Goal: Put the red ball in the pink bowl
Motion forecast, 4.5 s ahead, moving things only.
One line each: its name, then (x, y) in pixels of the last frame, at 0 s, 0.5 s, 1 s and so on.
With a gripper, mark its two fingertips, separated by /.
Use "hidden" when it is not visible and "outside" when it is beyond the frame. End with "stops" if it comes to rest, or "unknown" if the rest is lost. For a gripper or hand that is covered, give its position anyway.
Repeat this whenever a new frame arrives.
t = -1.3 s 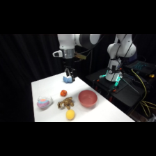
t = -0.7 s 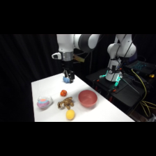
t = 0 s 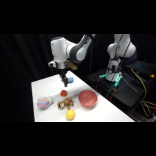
red ball: (64, 93) (64, 93) (64, 93) (64, 93) (63, 94) (62, 90) (68, 87) (75, 89) (82, 91) (87, 92)
robot gripper: (66, 87)/(62, 81) (67, 91)/(63, 85) (68, 94)/(64, 89) (66, 96)/(64, 92) (64, 93)/(63, 92) (64, 90)/(63, 89) (70, 87)/(69, 86) (77, 89)/(75, 88) (84, 91)/(82, 89) (89, 92)/(87, 90)

